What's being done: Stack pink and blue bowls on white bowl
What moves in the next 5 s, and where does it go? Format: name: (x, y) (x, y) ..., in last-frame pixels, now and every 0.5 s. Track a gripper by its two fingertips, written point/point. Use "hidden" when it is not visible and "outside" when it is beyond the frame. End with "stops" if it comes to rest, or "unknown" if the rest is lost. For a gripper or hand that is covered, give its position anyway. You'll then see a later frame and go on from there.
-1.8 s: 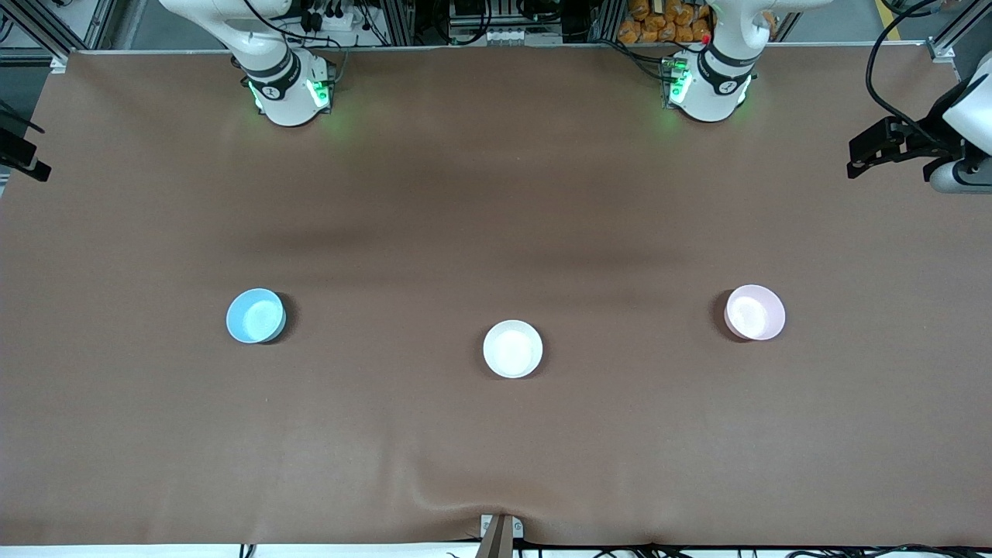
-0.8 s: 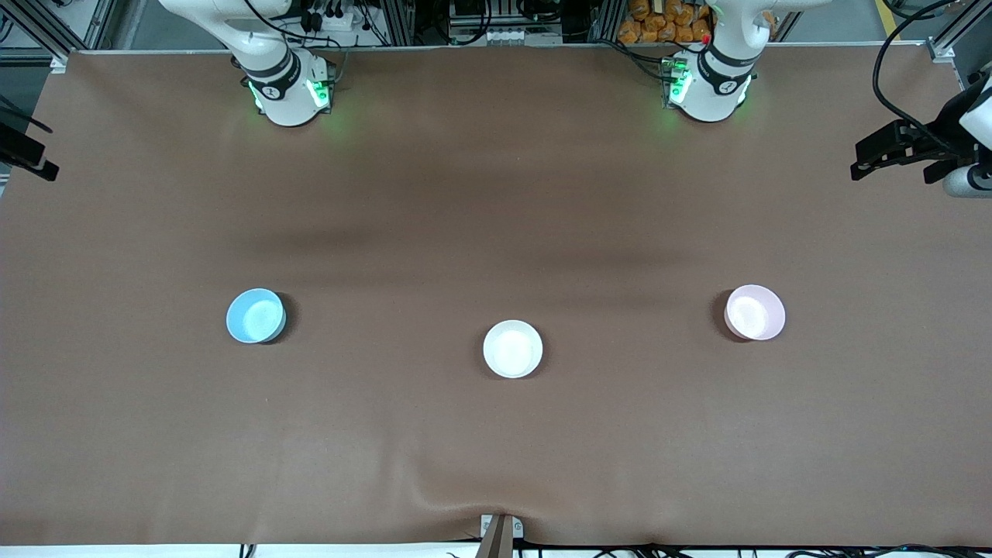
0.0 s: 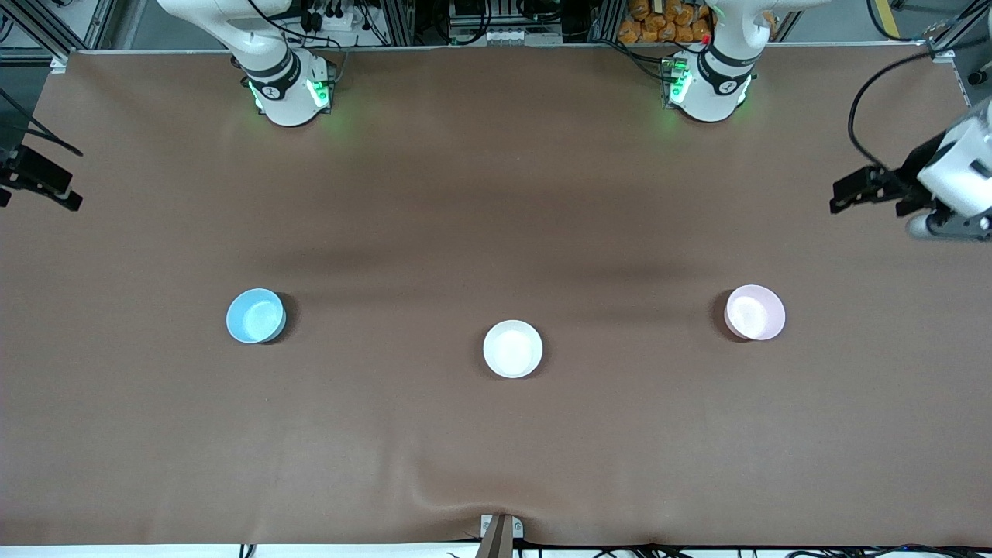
pink bowl: (755, 313) (755, 313) (755, 313) (755, 313) (755, 313) (756, 313) (755, 319) (736, 330) (674, 331) (579, 327) (530, 335)
robot's left gripper: (835, 207)/(896, 209) (810, 260)/(863, 263) (794, 281)/(840, 285) (780, 304)/(816, 307) (780, 313)/(806, 316) (779, 321)/(798, 323) (782, 324)/(785, 324) (765, 336)/(766, 336) (699, 338)/(701, 338) (597, 322)/(599, 322) (556, 333)/(557, 333)
robot's right gripper: (11, 200)/(77, 204) (2, 263)/(70, 267) (1, 337)/(70, 341) (4, 393)/(79, 388) (47, 371)/(106, 378) (74, 340)/(129, 349) (103, 269)/(156, 277) (78, 196)/(132, 208) (59, 140)/(114, 156) (53, 127)/(108, 143) (60, 175)/(114, 189)

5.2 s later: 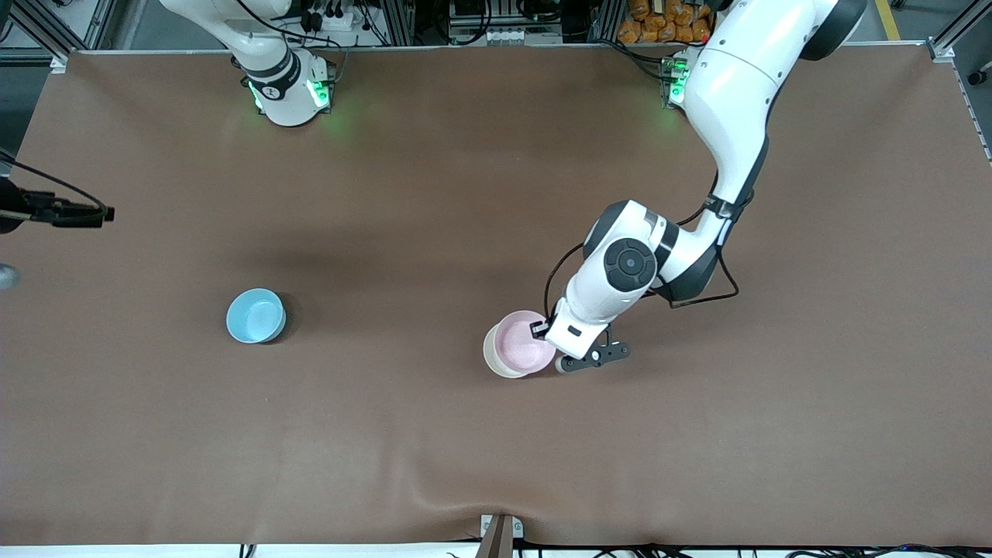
robot's left gripper: (549, 338)/(551, 337) (539, 337)/(541, 337) (538, 340)/(539, 340) (537, 343)/(538, 342) (528, 345)/(547, 341) (523, 349)/(556, 341) (558, 353)/(603, 342) (637, 362)/(687, 351) (714, 337)/(769, 331) (795, 258)/(857, 254) (848, 182)/(916, 179)
robot's right gripper: (57, 199)/(111, 213) (31, 271)/(87, 284) outside/(44, 342) outside/(11, 368) outside outside outside outside outside/(48, 355) (34, 301)/(88, 316) (97, 288)/(145, 300)

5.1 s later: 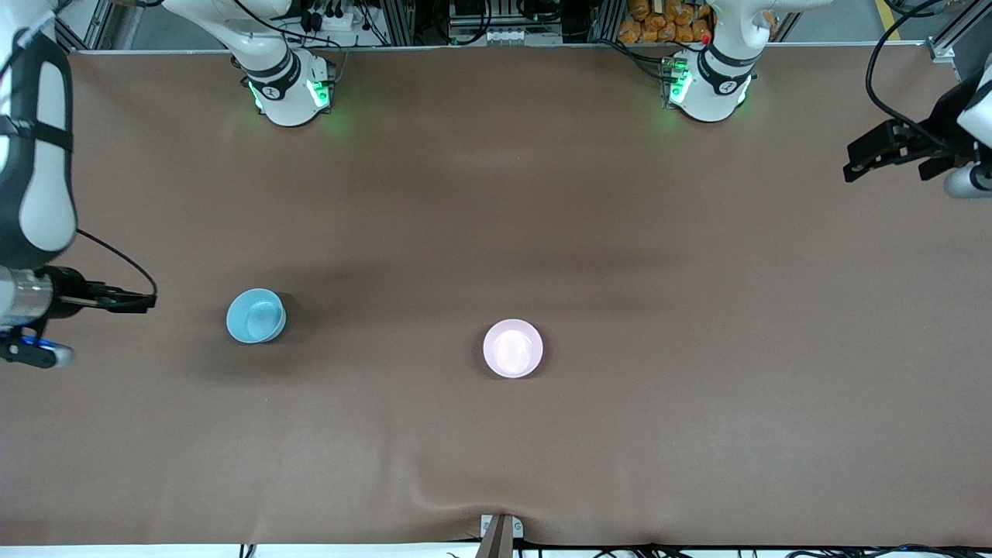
blue bowl: (256, 316) (256, 316) (256, 316) (256, 316) (253, 314) (256, 313) (306, 320) (395, 331) (474, 340) (508, 339) (514, 342)
robot's right gripper: (105, 288)/(153, 300) (164, 296)/(203, 308) (188, 308)/(225, 317) (212, 310)/(242, 315) (233, 313)/(235, 313) (216, 307)/(218, 307) (279, 315)/(280, 315) (375, 318)/(376, 319) (464, 320)/(465, 321) (489, 322)/(490, 323) (500, 317)/(502, 319)

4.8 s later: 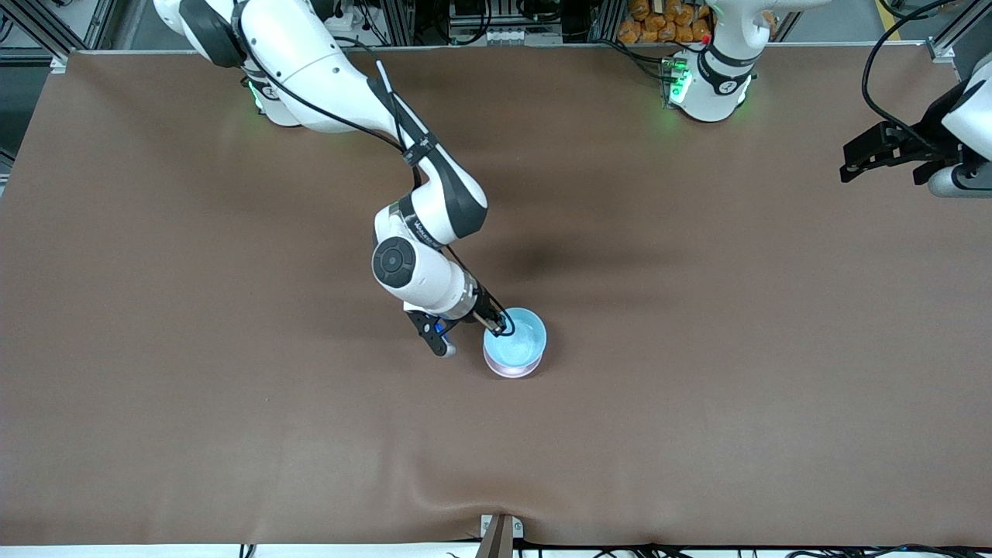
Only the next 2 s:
robot's right gripper: (500, 318)/(501, 319) (495, 319)/(502, 328) (395, 313)/(427, 340) (186, 292)/(229, 305) (107, 216)/(162, 222)

